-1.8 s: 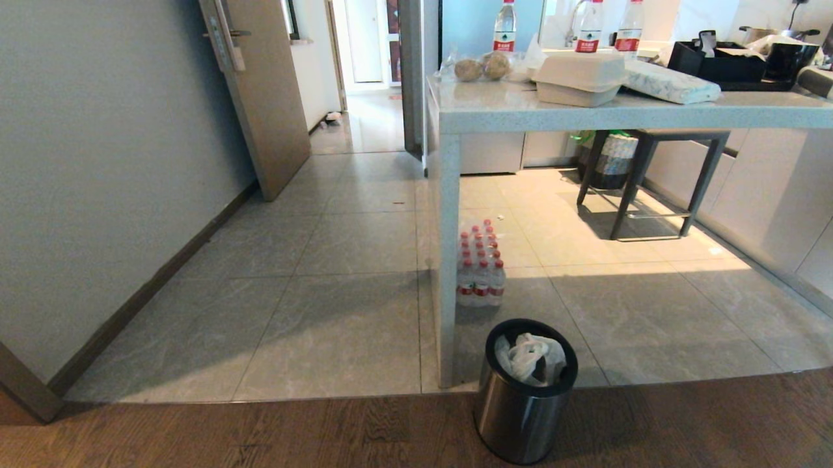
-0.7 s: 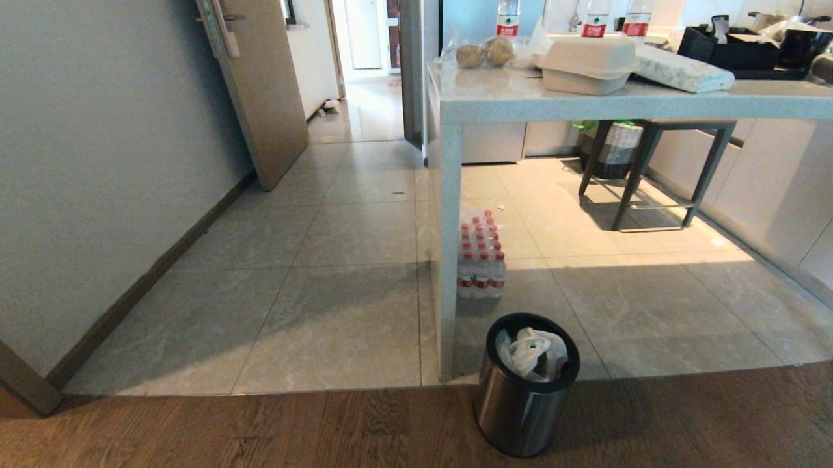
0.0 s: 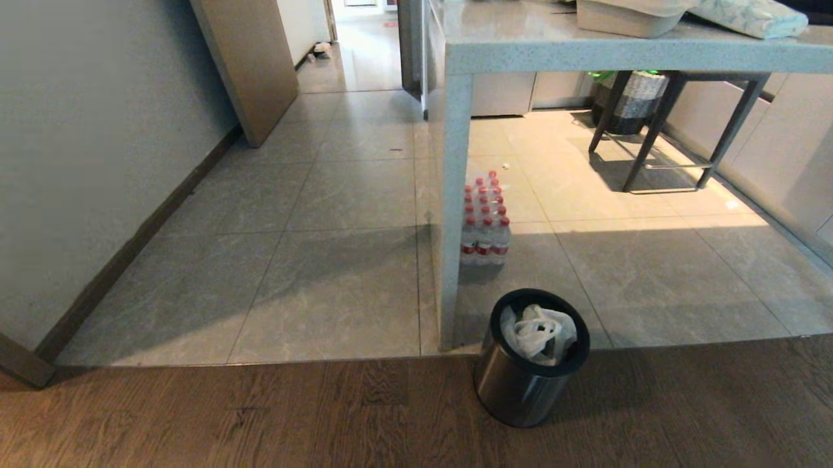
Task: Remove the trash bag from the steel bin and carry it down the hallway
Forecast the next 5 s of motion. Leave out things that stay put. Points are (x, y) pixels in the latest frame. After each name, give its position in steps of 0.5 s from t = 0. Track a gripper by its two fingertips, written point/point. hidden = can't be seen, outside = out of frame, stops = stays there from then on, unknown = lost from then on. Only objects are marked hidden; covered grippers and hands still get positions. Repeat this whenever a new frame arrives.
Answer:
steel bin outer shell with black rim: (531, 358) (535, 339) (543, 322) (548, 310) (552, 303) stops
white trash bag with green print: (535, 342) (541, 328) (549, 313) (556, 304) stops
robot's right gripper: outside outside outside outside outside outside (631, 314)/(635, 313) (526, 331)/(556, 318) (509, 341)/(546, 326) (513, 354)/(552, 334) (487, 336)/(528, 319)

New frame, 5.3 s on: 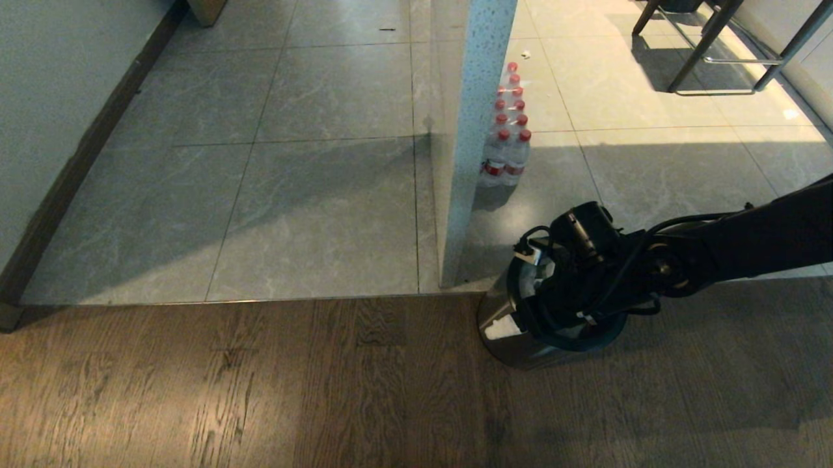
steel bin outer shell with black rim: (552, 303) (552, 303) (552, 303) (552, 303) (552, 303) (556, 302) (564, 293) (582, 282) (618, 264) (681, 242) (751, 231)
robot's right gripper: (485, 336)/(526, 318) (494, 324)/(535, 306) (497, 321)/(539, 303) (488, 324)/(529, 307) (489, 324)/(520, 308) (502, 312)/(515, 306) (515, 300)/(524, 293) (537, 287)/(547, 280) (589, 266)/(599, 258) (675, 204)/(686, 195) (814, 189)/(832, 184)

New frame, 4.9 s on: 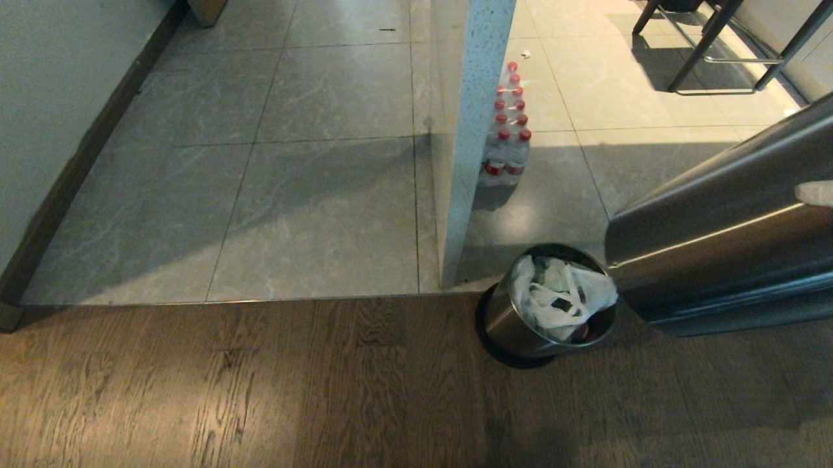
steel bin outer shell with black rim: (748, 224) (765, 274) (742, 265) (733, 287) (722, 296) stops
robot's right gripper: (803, 183)/(821, 176) (767, 234)/(785, 233) (718, 235)/(731, 235) (697, 259)/(709, 260) (688, 266)/(711, 266) (696, 260)/(741, 261) (723, 270)/(725, 270) (661, 276)/(663, 276) (610, 279)/(615, 278) (574, 284)/(602, 274) (558, 302)/(594, 284)

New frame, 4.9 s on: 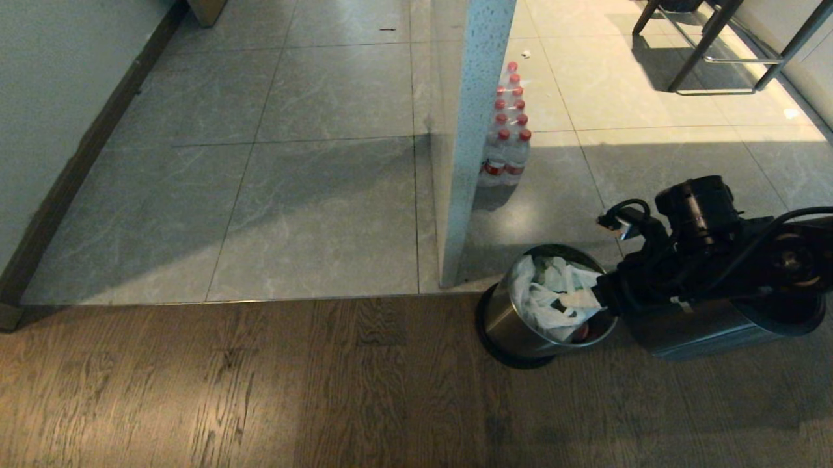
white trash bag with green print: (560, 299) (560, 299) (560, 299) (558, 299) (557, 299) (555, 299) (553, 300) (553, 300) (555, 299) (558, 298) (579, 287)
robot's right gripper: (561, 299)/(596, 282) (545, 306)/(581, 283) (548, 305)/(585, 278) (555, 303)/(592, 271) (544, 305)/(580, 274) (530, 300)/(564, 271) (521, 306)/(553, 279) (518, 310)/(550, 283) (531, 302)/(542, 293) (548, 286)/(549, 285) (599, 270)/(601, 269)

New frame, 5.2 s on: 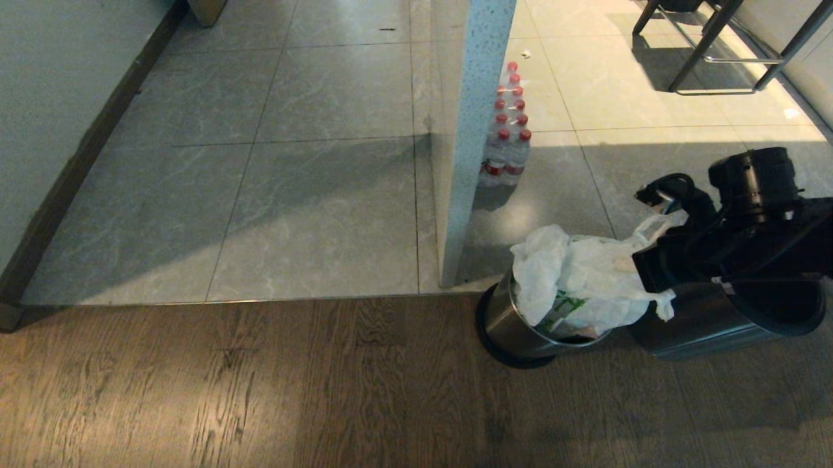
steel bin outer shell with black rim: (722, 296) (722, 296) (722, 296) (722, 296) (722, 296) (722, 296) (722, 296) (722, 296) (718, 299) (705, 312) (695, 328)
white trash bag with green print: (588, 282) (615, 266) (677, 256) (728, 384) (709, 451) (717, 445) (722, 445) (722, 445) (709, 443) (714, 448) (711, 452)
robot's right gripper: (616, 260)/(618, 259) (654, 219)/(656, 218) (759, 199)/(762, 198) outside outside outside stops

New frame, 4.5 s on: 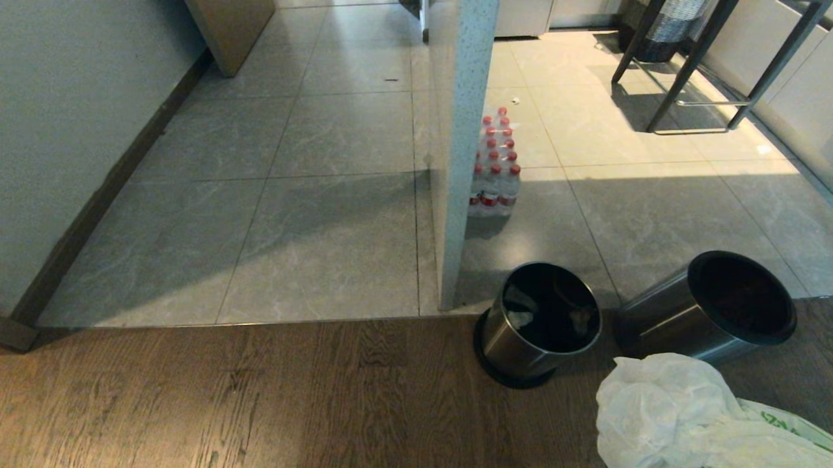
steel bin outer shell with black rim: (704, 313) (695, 330) (686, 346) (681, 359) (694, 361) (707, 362) (734, 364) (764, 364) (791, 363) (803, 371) (830, 396)
white trash bag with green print: (715, 448) (710, 453) (706, 457) (703, 460) stops

